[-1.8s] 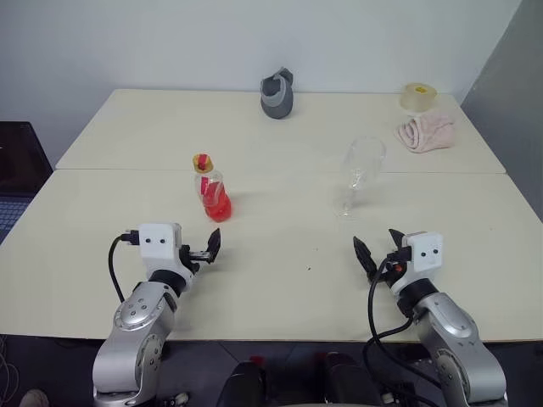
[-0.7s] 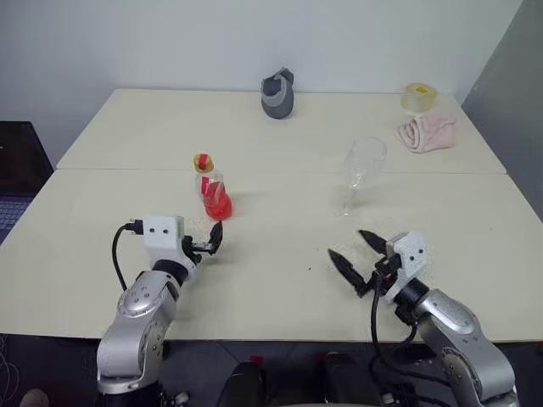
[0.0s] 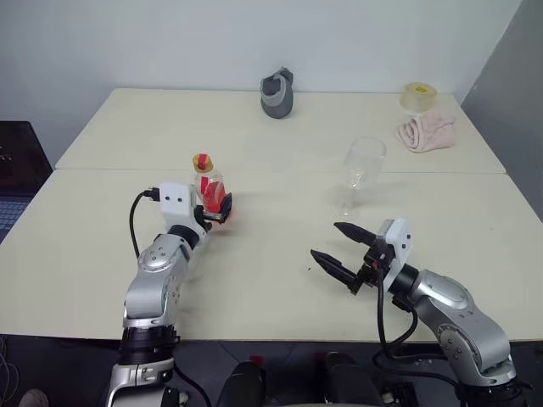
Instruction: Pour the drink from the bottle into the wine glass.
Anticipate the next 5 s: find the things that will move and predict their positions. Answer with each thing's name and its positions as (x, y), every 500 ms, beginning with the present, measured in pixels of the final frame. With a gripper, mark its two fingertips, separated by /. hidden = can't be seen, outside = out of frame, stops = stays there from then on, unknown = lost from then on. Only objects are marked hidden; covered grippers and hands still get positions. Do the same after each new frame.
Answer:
plastic bottle of red drink: (212, 191) (214, 191) (226, 193) (260, 199) (272, 199) (273, 198) (274, 197) (273, 212) (269, 217) (274, 203) (278, 200)
yellow bottle cap with red tape: (202, 162) (202, 163) (214, 165) (254, 168) (270, 168) (271, 166) (271, 165) (269, 178) (263, 180) (268, 165) (274, 164)
left gripper: (189, 190)/(231, 192) (196, 182)/(231, 184) (213, 178)/(241, 182) (252, 182)/(276, 192) (266, 182)/(289, 195) (269, 181)/(292, 194) (272, 179)/(295, 192) (277, 193)/(297, 209) (276, 197)/(294, 212) (276, 184)/(297, 198) (279, 181)/(300, 195)
right gripper: (311, 249)/(333, 223) (309, 242)/(333, 216) (299, 220)/(325, 195) (278, 185)/(304, 165) (266, 182)/(292, 164) (264, 176)/(283, 160) (262, 170)/(273, 156) (263, 183)/(267, 158) (267, 189)/(274, 155) (260, 170)/(281, 142) (254, 161)/(270, 143)

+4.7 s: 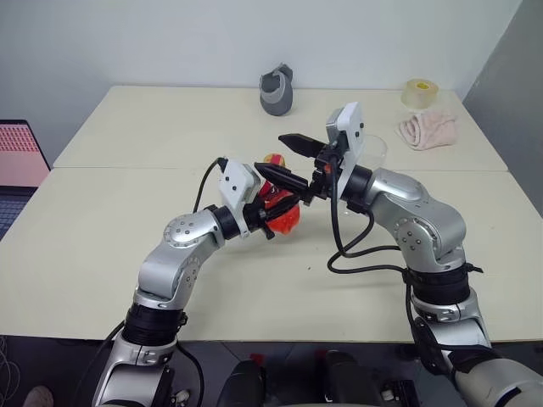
plastic bottle of red drink: (279, 201) (277, 199) (265, 226) (266, 225) (267, 204) (273, 204) (273, 204) (274, 203) (274, 202) (275, 204) (278, 211)
yellow bottle cap with red tape: (274, 164) (273, 164) (263, 191) (263, 188) (261, 168) (268, 169) (269, 168) (270, 167) (269, 166) (270, 168) (274, 175)
left gripper: (279, 183)/(300, 197) (279, 180)/(300, 193) (271, 207)/(290, 222) (270, 205)/(290, 221) (268, 185)/(288, 199) (275, 184)/(295, 198) (275, 184)/(295, 197) (276, 183)/(296, 197) (276, 182)/(297, 196) (279, 184)/(299, 198) (284, 190)/(303, 206)
right gripper: (254, 164)/(278, 137) (255, 159)/(264, 147) (247, 192)/(248, 176) (266, 192)/(269, 158) (257, 178)/(271, 142) (249, 163)/(269, 130) (260, 169)/(277, 134) (264, 170)/(277, 137) (254, 164)/(261, 144) (251, 166)/(255, 151) (254, 177)/(255, 159)

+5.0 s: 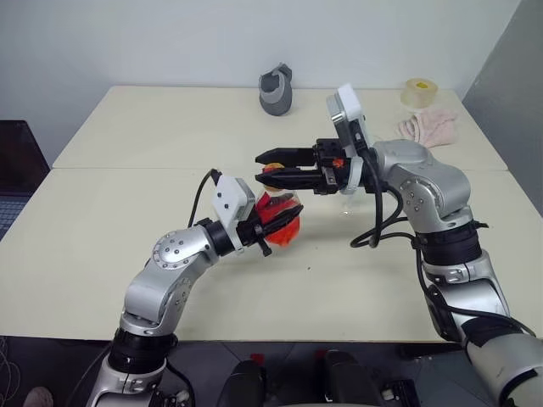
plastic bottle of red drink: (278, 211) (274, 220) (281, 228) (278, 208) (278, 208) (276, 212) (274, 219) (275, 225) (279, 221) (279, 216) (279, 215)
yellow bottle cap with red tape: (274, 176) (268, 184) (277, 194) (276, 170) (276, 170) (275, 175) (274, 182) (275, 187) (280, 183) (280, 178) (279, 177)
left gripper: (284, 191)/(304, 206) (281, 200)/(299, 215) (288, 209)/(306, 225) (283, 189)/(303, 204) (283, 189)/(303, 204) (282, 193)/(302, 208) (281, 200)/(300, 216) (282, 206)/(301, 221) (285, 203)/(304, 218) (285, 197)/(304, 212) (284, 196)/(303, 212)
right gripper: (255, 177)/(255, 159) (249, 186)/(247, 168) (259, 189)/(254, 155) (257, 192)/(257, 146) (253, 177)/(257, 146) (252, 178)/(252, 160) (252, 188)/(249, 169) (255, 194)/(250, 173) (262, 190)/(260, 149) (261, 187)/(263, 143) (262, 190)/(263, 148)

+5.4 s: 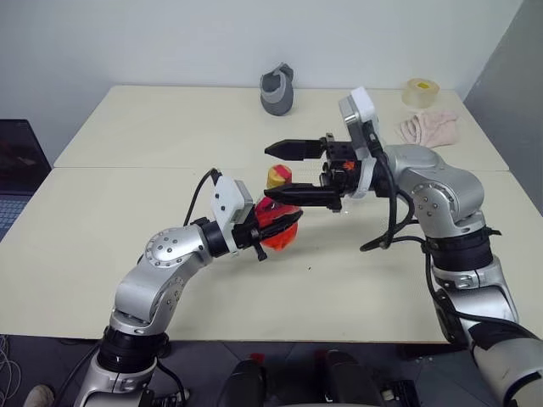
plastic bottle of red drink: (278, 215) (278, 217) (278, 220) (279, 221) (271, 216) (269, 211) (272, 203) (217, 182) (185, 177) (179, 181) (179, 181)
yellow bottle cap with red tape: (279, 177) (278, 178) (276, 179) (278, 171) (317, 176) (349, 213) (373, 240) hidden hidden hidden hidden
left gripper: (284, 196)/(303, 211) (284, 198)/(303, 214) (285, 201)/(304, 217) (286, 203)/(305, 219) (276, 199)/(296, 213) (273, 194)/(293, 209) (275, 186)/(296, 200) (208, 169)/(234, 175) (168, 166)/(198, 166) (160, 179)/(195, 179) (175, 202)/(212, 208)
right gripper: (263, 192)/(264, 151) (262, 185)/(261, 159) (260, 181)/(258, 166) (262, 176)/(261, 158) (301, 180)/(302, 163) (330, 212)/(343, 200) (351, 236)/(379, 228) (312, 235)/(334, 214) (279, 230)/(296, 203) (274, 230)/(292, 203) (291, 229)/(310, 205)

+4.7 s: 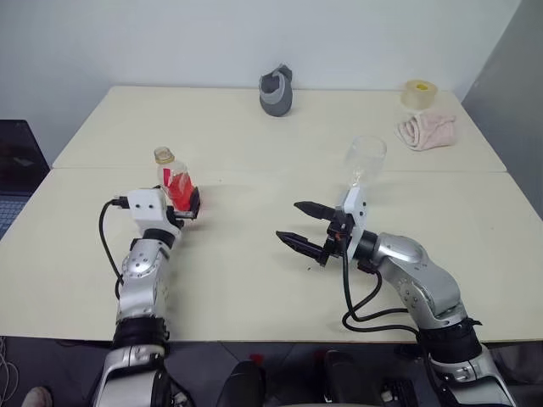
clear wine glass: (359, 176) (359, 176) (359, 176) (361, 174) (337, 174) (268, 182) (266, 187) stops
left gripper: (157, 186)/(197, 187) (191, 210)/(226, 222) (231, 231)/(260, 256) (235, 227)/(265, 253) (217, 232)/(249, 254) (162, 235)/(204, 245) (175, 242)/(216, 253) (163, 215)/(203, 223) (154, 191)/(193, 198) (156, 181)/(194, 188) (167, 171)/(201, 172)
right gripper: (276, 231)/(294, 203) (303, 221)/(325, 201) (333, 202)/(361, 192) (340, 192)/(357, 189) (316, 192)/(324, 189) (258, 204)/(267, 197) (258, 210)/(277, 197) (270, 229)/(283, 208) (280, 243)/(287, 218) (282, 242)/(291, 217) (283, 238)/(292, 213)

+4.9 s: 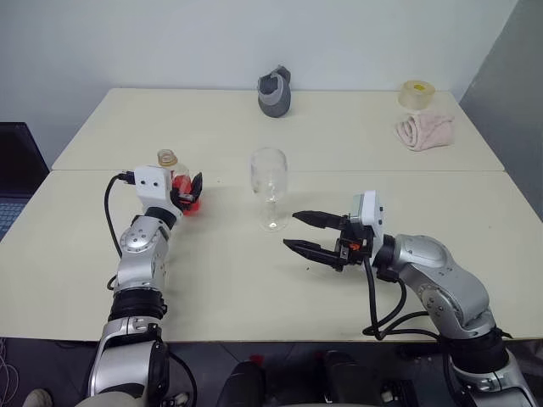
plastic bottle of red drink: (180, 182) (188, 181) (214, 153) (227, 127) (222, 119) (226, 114) (223, 113) (220, 112) (218, 113) (214, 109) (213, 104)
left gripper: (165, 171)/(201, 172) (174, 169)/(201, 171) (206, 139)/(227, 154) (225, 113)/(238, 140) (226, 103)/(238, 109) (227, 99)/(247, 103) (225, 97)/(244, 103) (223, 95)/(241, 102) (222, 96)/(240, 105) (219, 92)/(238, 101) (217, 87)/(236, 96)
right gripper: (283, 240)/(292, 215) (281, 229)/(293, 205) (280, 196)/(294, 174) (278, 176)/(295, 156) (276, 171)/(293, 151) stops

